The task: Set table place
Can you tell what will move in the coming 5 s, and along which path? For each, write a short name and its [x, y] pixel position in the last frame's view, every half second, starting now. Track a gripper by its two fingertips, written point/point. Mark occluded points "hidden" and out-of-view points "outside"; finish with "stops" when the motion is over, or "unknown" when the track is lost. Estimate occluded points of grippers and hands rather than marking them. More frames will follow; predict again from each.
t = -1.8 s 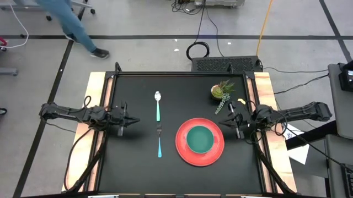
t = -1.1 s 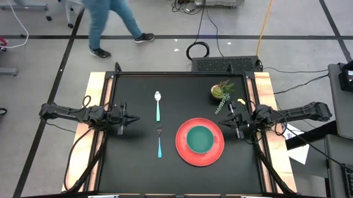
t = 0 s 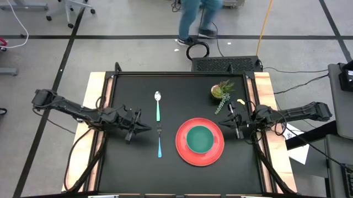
left gripper: [152, 128]/[152, 129] [163, 135]/[163, 136] [164, 133]/[163, 136] [166, 130]/[163, 137] [171, 135]/[169, 138] [173, 135]/[171, 137] [174, 135]/[173, 137] [172, 140]/[171, 142] [171, 143]/[169, 146] stops

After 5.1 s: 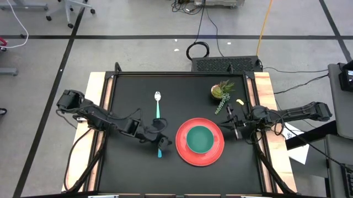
left gripper: [172, 142]/[169, 145] [172, 146]/[170, 149] [177, 145]/[175, 147] [170, 142]/[168, 145] [170, 140]/[167, 143] [170, 143]/[165, 144] [166, 139]/[160, 140] [165, 138]/[157, 138] [165, 139]/[156, 139] stops

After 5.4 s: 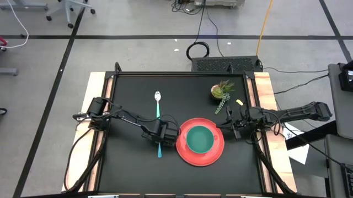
fork with blue handle: [159, 140] [163, 140] [166, 140] [170, 139] [175, 138] [180, 137] [182, 136] [182, 136] [182, 136] [183, 136] [184, 138]
left gripper: [162, 141]/[157, 140] [165, 141]/[161, 139] [167, 140]/[165, 139] [171, 140]/[169, 139] [176, 138]/[174, 138] [181, 137]/[179, 137] [183, 137]/[181, 136] [183, 137]/[181, 136] [183, 136]/[180, 136] [184, 137]/[182, 136] [185, 138]/[183, 138]

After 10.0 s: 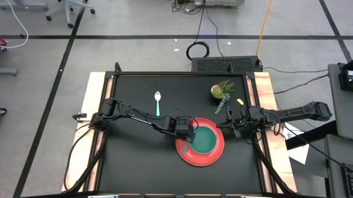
left gripper: [190, 137]/[182, 135] [190, 136]/[180, 133] [190, 136]/[179, 134] [190, 138]/[180, 135] [190, 139]/[181, 137] [191, 130]/[184, 129] [192, 118]/[187, 119] [192, 107]/[190, 109] [183, 100]/[183, 102] [171, 98]/[171, 100] [158, 91]/[158, 93]

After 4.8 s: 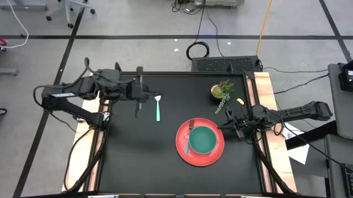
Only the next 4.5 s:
left gripper: [162, 93]/[162, 95] [152, 88]/[152, 90] [136, 95]/[136, 96] [143, 109]/[143, 111] [143, 113]/[143, 114] stops

